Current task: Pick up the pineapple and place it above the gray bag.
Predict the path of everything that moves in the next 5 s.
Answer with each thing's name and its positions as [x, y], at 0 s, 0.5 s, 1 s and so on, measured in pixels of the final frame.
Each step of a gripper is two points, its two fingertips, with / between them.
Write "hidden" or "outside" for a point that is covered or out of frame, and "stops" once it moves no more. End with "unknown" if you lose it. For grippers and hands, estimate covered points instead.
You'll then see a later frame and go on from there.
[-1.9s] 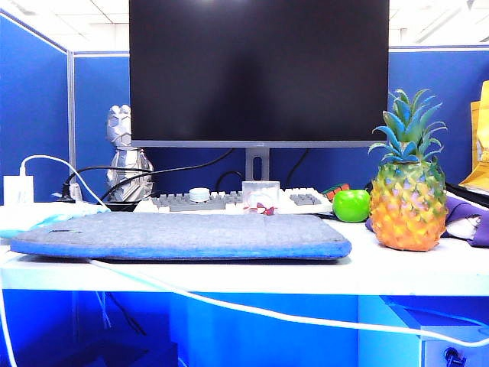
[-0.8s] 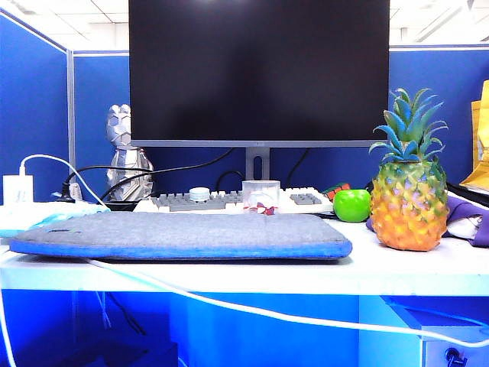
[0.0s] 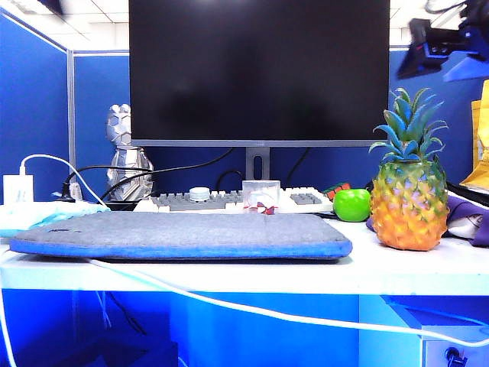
pineapple: [409, 177] [409, 177] [409, 177] [409, 177] [407, 177] [373, 124] [316, 70] [243, 113] [236, 153] [233, 159] [232, 161]
robot's left gripper: [14, 13]/[71, 16] [5, 30]/[60, 28] [16, 33]/[69, 25] [19, 37]/[72, 27] [20, 40]/[72, 29] [22, 49]/[74, 39] [23, 46]/[76, 36] [27, 48]/[78, 37] [27, 53]/[79, 42] [29, 60]/[81, 50] [32, 60]/[83, 49]
robot's right gripper: [396, 73]/[446, 75] [382, 79]/[426, 87] [384, 107]/[428, 113] [376, 138]/[418, 144] [395, 133]/[407, 134] [381, 97]/[393, 99] [312, 13]/[322, 17] [238, 68]/[248, 72] [228, 119]/[237, 122] [221, 125]/[230, 128] [207, 130]/[242, 140]

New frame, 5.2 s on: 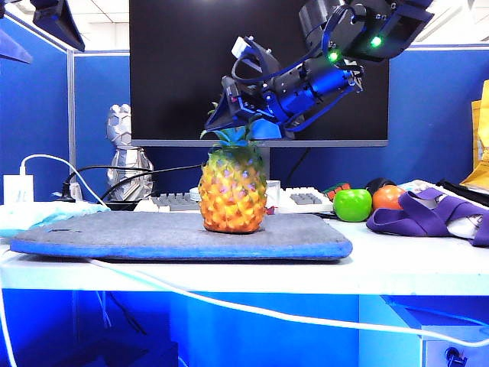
robot's left gripper: [32, 60]/[83, 49] [32, 60]/[83, 49] [33, 60]/[84, 48] [35, 60]/[85, 48] [21, 31]/[73, 20] outside outside outside outside outside outside
robot's right gripper: [205, 127]/[240, 138] [205, 122]/[240, 133] [236, 112]/[268, 121] [252, 39]/[282, 56] [392, 1]/[422, 17] outside outside outside outside outside outside

